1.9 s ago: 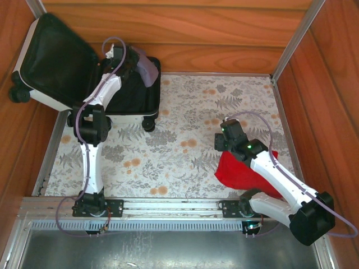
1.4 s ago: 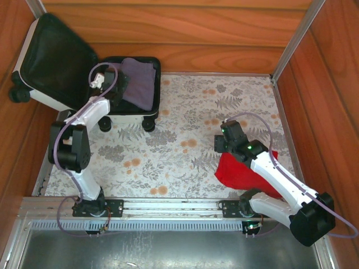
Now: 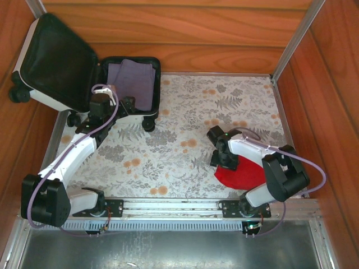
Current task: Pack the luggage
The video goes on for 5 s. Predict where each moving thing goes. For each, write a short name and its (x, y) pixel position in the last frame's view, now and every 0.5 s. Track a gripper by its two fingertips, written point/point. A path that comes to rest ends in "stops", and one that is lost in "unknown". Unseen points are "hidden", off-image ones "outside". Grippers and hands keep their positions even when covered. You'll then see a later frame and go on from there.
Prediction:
red folded cloth: (251, 170) (240, 163) (221, 150) (211, 144) (210, 144) (209, 145) (208, 145) (207, 145) (206, 146) (198, 124) (172, 89)
robot's left gripper: (119, 103)/(133, 98) (135, 119)/(148, 113) (160, 134)/(175, 126) (171, 139)/(184, 131) (175, 136)/(187, 127) (179, 136)/(191, 127) (187, 137)/(196, 131) (192, 138)/(197, 135) (194, 137)/(195, 136) (191, 115)/(192, 115) (167, 76)/(168, 76)
robot's right gripper: (216, 165)/(230, 169) (219, 161)/(219, 161) (198, 145)/(198, 145) (192, 145)/(192, 145) (191, 147)/(191, 146) (190, 147)/(191, 147) (190, 147)/(190, 147) (190, 146)/(190, 146) (191, 141)/(202, 139) (222, 136)/(234, 137) (224, 139)/(236, 141)

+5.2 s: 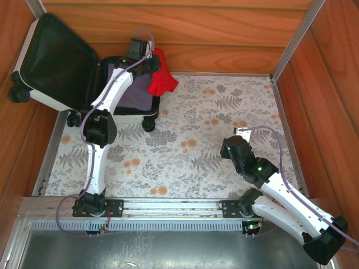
red folded cloth: (161, 75) (141, 75) (131, 79) (128, 83) (126, 84) (124, 85) (119, 85) stops
robot's left gripper: (159, 64)/(160, 63) (122, 68)/(123, 68) (107, 86)/(107, 85) (99, 94)/(108, 79) (81, 79)/(100, 68) (130, 77)/(148, 84) (133, 71)/(149, 78) (138, 76)/(154, 82) (141, 78)/(149, 80) (144, 77)/(147, 78) (140, 71)/(142, 71)
robot's right gripper: (224, 140)/(237, 142) (224, 141)/(236, 143) (220, 141)/(232, 142) (218, 141)/(232, 143) (212, 140)/(228, 141) (210, 136)/(225, 137) (212, 137)/(227, 138) (212, 138)/(227, 139) stops

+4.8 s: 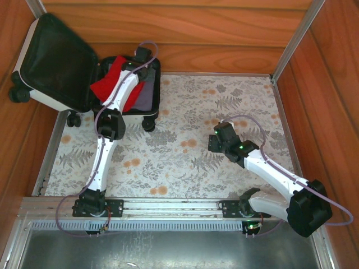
red folded cloth: (118, 84) (119, 84) (124, 82) (128, 81) (128, 81) (130, 81) (132, 80) (135, 80) stops
robot's left gripper: (142, 75)/(144, 75) (140, 69)/(141, 68) (142, 64)/(144, 62) (134, 65)/(150, 56) (69, 98)/(85, 87) (93, 106)/(105, 98) (101, 95)/(112, 88) (102, 89)/(114, 80) (110, 92)/(119, 82) (110, 96)/(118, 87) (115, 91)/(115, 90)

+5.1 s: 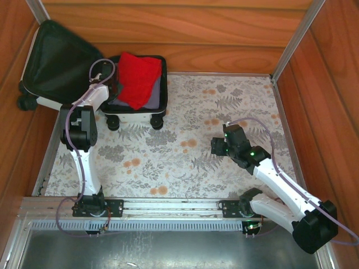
white wheeled suitcase: (93, 78) (93, 78) (93, 78) (93, 78) (93, 78) (93, 78) (94, 77) (95, 78) (95, 78) (96, 78) (106, 74)
robot's left gripper: (115, 92)/(115, 92) (115, 93)/(115, 93) (116, 99)/(118, 96) (97, 92)/(112, 82) (21, 110)/(40, 96) (22, 108)/(41, 96) (24, 103)/(38, 92) (33, 97)/(49, 84) (27, 91)/(41, 78) (32, 87)/(35, 84) (51, 71)/(55, 70)
robot's right gripper: (212, 142)/(228, 143) (211, 141)/(227, 142) (211, 140)/(227, 141) (209, 140)/(226, 140) (200, 133)/(215, 132) (190, 122)/(205, 121) (187, 118)/(202, 117) (186, 117)/(201, 116) (187, 118)/(201, 117) (189, 120)/(203, 119) (193, 124)/(208, 123)

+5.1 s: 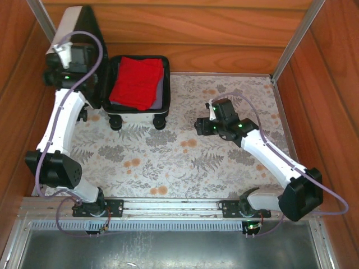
white wheeled suitcase: (108, 73) (120, 78) (132, 82) (137, 83) (147, 85) (177, 87) stops
robot's left gripper: (64, 68)/(68, 66) (173, 55)/(191, 65) (37, 77)/(49, 70) (82, 103)/(87, 97) (112, 98)/(116, 95) (146, 116)/(155, 116) (144, 130)/(155, 132) (153, 130)/(164, 133) (156, 130)/(166, 133) (154, 128)/(165, 132) (151, 127)/(160, 133)
robot's right gripper: (195, 125)/(210, 124) (205, 128)/(222, 127) (196, 119)/(212, 118) (176, 115)/(191, 112) (178, 114)/(194, 111) (170, 111)/(186, 106) (187, 117)/(203, 109) (187, 120)/(201, 112) (185, 115)/(198, 108) (187, 114)/(193, 110) (184, 115)/(190, 110)

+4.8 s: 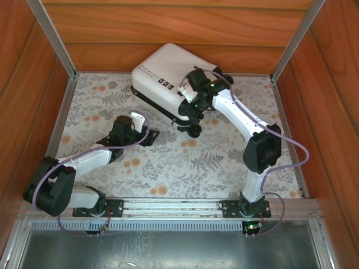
white wheeled suitcase: (177, 87) (176, 88) (176, 88) (176, 88) (177, 88) (176, 91) (172, 94) (167, 94) (163, 95) (162, 96) (159, 99)
robot's left gripper: (148, 127)/(159, 132) (157, 130)/(164, 137) (168, 126)/(173, 132) (170, 120)/(176, 125) (176, 123)/(176, 123) (175, 125)/(175, 125) (170, 133)/(170, 133) (173, 132)/(174, 132) (175, 128)/(176, 128) (187, 124)/(187, 124) (201, 118)/(201, 118)
robot's right gripper: (186, 114)/(192, 110) (181, 115)/(187, 110) (182, 115)/(188, 110) (182, 114)/(189, 110) (183, 115)/(189, 110) (178, 116)/(185, 113) (168, 121)/(175, 118) (159, 120)/(166, 117) (150, 120)/(157, 118) (148, 123)/(155, 121) (141, 125)/(148, 123)

